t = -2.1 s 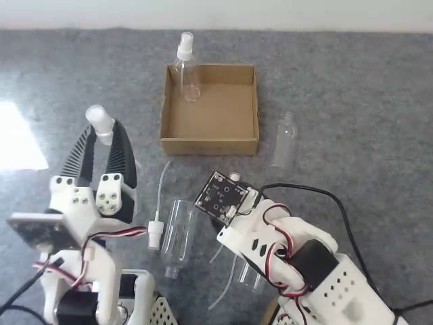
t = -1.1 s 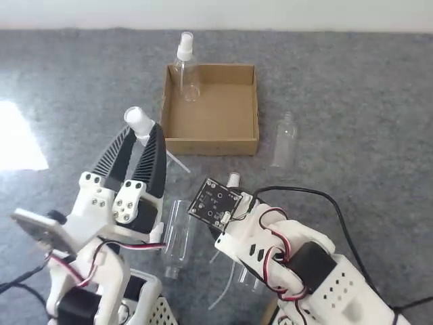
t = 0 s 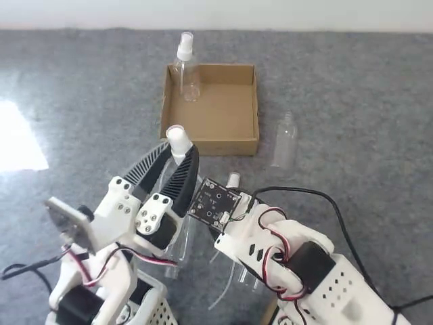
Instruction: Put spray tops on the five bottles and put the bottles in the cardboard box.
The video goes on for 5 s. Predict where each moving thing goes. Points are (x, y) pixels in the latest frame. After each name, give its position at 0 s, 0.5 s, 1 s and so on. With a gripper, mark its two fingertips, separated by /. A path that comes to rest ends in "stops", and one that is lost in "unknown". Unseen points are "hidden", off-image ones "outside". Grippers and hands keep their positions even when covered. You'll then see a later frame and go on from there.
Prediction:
white spray top with tube: (181, 148) (181, 150) (172, 151) (164, 151) (156, 151) (152, 153) (160, 155) (177, 158) (181, 160) (191, 165) (209, 174)
left gripper: (168, 142)/(195, 145) (169, 144)/(195, 148) (160, 145)/(186, 148) (150, 146)/(177, 148) (142, 147)/(169, 149) (137, 149)/(165, 150) (146, 151)/(174, 153) (164, 152)/(191, 157) (169, 153)/(195, 158) (179, 157)/(202, 163) (200, 165)/(220, 175)
right gripper: (202, 213)/(221, 187) (202, 213)/(221, 187) (199, 214)/(218, 188) (196, 216)/(215, 188) (194, 217)/(213, 189) (194, 217)/(213, 189) (196, 216)/(215, 188) (198, 214)/(217, 186) (198, 214)/(217, 186) (199, 213)/(218, 185) (204, 209)/(224, 180)

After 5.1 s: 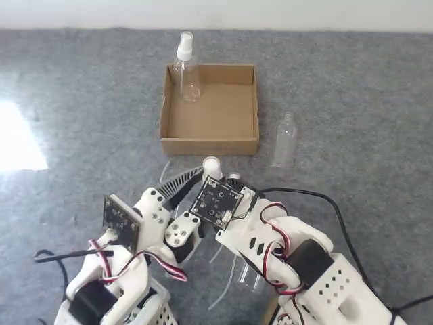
white spray top with tube: (213, 176) (215, 177) (216, 177) (219, 187) (222, 188) (227, 181) (229, 180) (234, 176) (237, 185) (239, 197) (241, 204)
clear plastic bottle: hidden hidden (223, 198) (223, 198) (225, 197) (230, 194) (231, 193) (234, 190) (233, 192) (230, 196) (228, 198)
left gripper: (204, 167)/(223, 177) (206, 168)/(226, 179) (208, 169)/(229, 180) (210, 175)/(234, 203) (213, 182)/(237, 211) (193, 171)/(226, 190) (189, 169)/(223, 186) (179, 164)/(214, 179) (185, 163)/(218, 179) (195, 164)/(227, 181) (197, 163)/(228, 180)
right gripper: (205, 208)/(225, 179) (206, 208)/(226, 179) (213, 209)/(233, 179) (213, 209)/(234, 178) (214, 209)/(235, 177) (218, 206)/(239, 175) (219, 205)/(239, 174) (223, 200)/(247, 171) (222, 204)/(245, 174) (219, 211)/(242, 179) (217, 215)/(240, 181)

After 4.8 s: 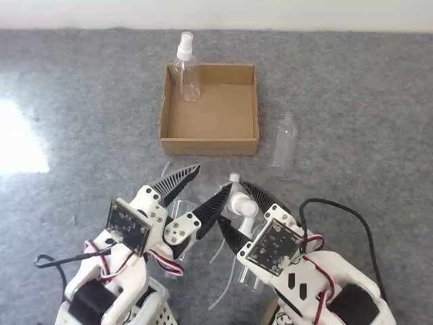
white spray top with tube: (241, 204) (242, 203) (246, 200) (248, 190) (246, 179) (242, 169) (237, 159) (234, 153) hidden hidden hidden
clear plastic bottle: (229, 198) (227, 196) (228, 191) (236, 185) (240, 178) (236, 171) (233, 163) (231, 158) hidden hidden hidden
left gripper: (201, 164)/(232, 183) (184, 159)/(217, 172) (178, 152)/(212, 162) (146, 151)/(179, 155) (122, 152)/(155, 151) (122, 155)/(154, 153) (122, 157)/(153, 155) (123, 158)/(153, 156) (124, 159)/(153, 158) (119, 160)/(149, 158) (105, 160)/(135, 156)
right gripper: (217, 215)/(239, 181) (218, 213)/(242, 180) (222, 208)/(247, 177) (225, 199)/(251, 170) (226, 190)/(253, 163) (223, 183)/(250, 154) (220, 175)/(247, 146) (215, 165)/(242, 136) (206, 152)/(233, 125) (198, 134)/(223, 110) (194, 112)/(216, 91)

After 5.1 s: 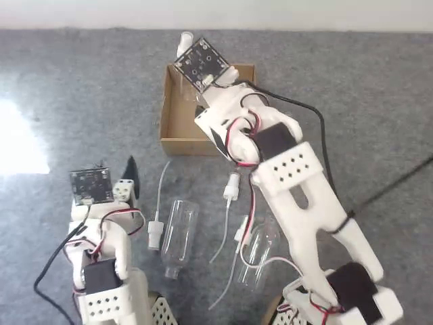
left gripper: (101, 160)/(131, 155) (80, 162)/(110, 151) (71, 162)/(100, 149) stops
right gripper: (194, 108)/(215, 87) (186, 105)/(208, 86) (181, 106)/(203, 88) (177, 110)/(199, 93) (174, 114)/(196, 97) (173, 115)/(195, 98) (173, 115)/(195, 98) (173, 115)/(196, 98) (173, 120)/(202, 97) (174, 124)/(205, 100) (177, 123)/(208, 99)

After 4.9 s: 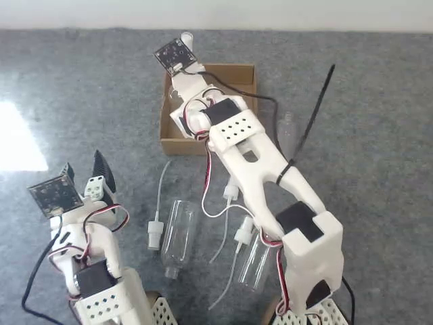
clear plastic bottle: (258, 256) (258, 256) (258, 256) (258, 256) (258, 256) (258, 256) (258, 256) (258, 256) (258, 256) (266, 265) (271, 275)
right gripper: (176, 123)/(207, 99) (183, 123)/(214, 99) (192, 127)/(224, 103) (206, 139)/(238, 115) (221, 160)/(254, 138) (236, 186)/(269, 168) (250, 213)/(284, 198) (252, 230)/(284, 218) (247, 239)/(278, 229) (250, 247)/(280, 234) (253, 252)/(281, 238)

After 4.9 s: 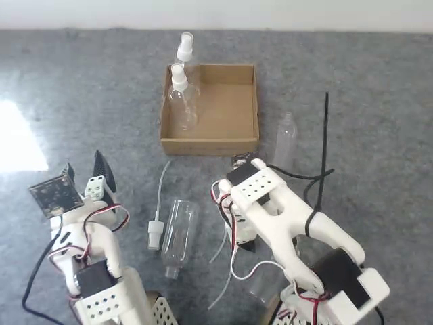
clear plastic bottle: (273, 273) (266, 282) (260, 291) (260, 292) (261, 294) (254, 300) (250, 303) stops
right gripper: (253, 253)/(281, 238) (254, 251)/(280, 236) (255, 250)/(279, 234) (255, 258)/(279, 240) (255, 265)/(278, 247) (259, 272)/(283, 253) (258, 272)/(283, 253) (255, 242)/(284, 225) (272, 199)/(307, 188) (281, 172)/(315, 166) (277, 158)/(307, 154)

